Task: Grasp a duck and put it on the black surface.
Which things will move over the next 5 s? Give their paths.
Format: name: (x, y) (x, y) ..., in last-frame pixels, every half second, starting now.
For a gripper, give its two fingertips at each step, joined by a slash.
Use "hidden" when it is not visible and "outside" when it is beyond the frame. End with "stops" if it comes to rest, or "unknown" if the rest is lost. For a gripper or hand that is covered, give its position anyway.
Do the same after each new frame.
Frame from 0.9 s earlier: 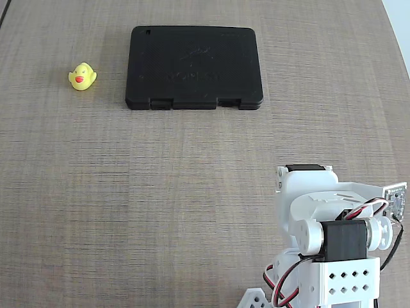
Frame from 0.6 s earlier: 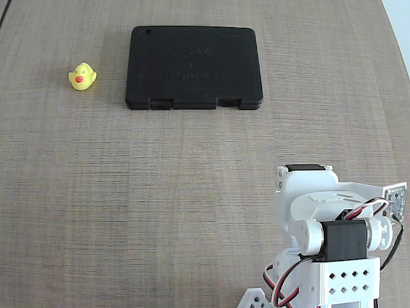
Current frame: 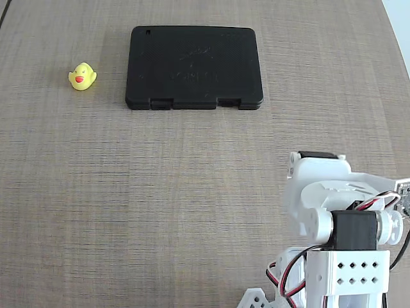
yellow rubber duck: (83, 76) (83, 76) (83, 76) (83, 76) hidden hidden hidden hidden hidden hidden (94, 76)
gripper: (294, 172)/(294, 170) (258, 95)/(254, 52) (133, 71)/(116, 35) (110, 80)/(94, 51) (85, 87)/(71, 58) (88, 97)/(74, 68) (88, 97)/(81, 82) (83, 93)/(82, 91) (86, 95)/(76, 73) (99, 80)/(89, 57) (98, 77)/(96, 72)

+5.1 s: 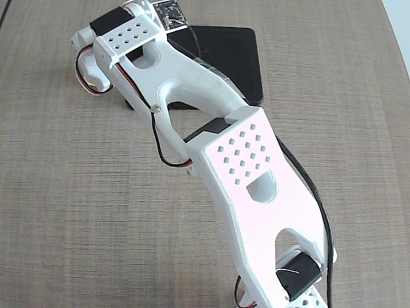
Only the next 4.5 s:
yellow rubber duck: (94, 76) (115, 64) (186, 35) (198, 41) (195, 54) stops
gripper: (98, 77)/(97, 72) (120, 48)/(119, 44) (202, 30)/(202, 25) (195, 48)/(194, 43) (195, 62)/(194, 52) (201, 70)/(197, 38) (284, 99)/(286, 88) (294, 154)/(294, 151) (288, 167)/(288, 167) (280, 167)/(280, 167)

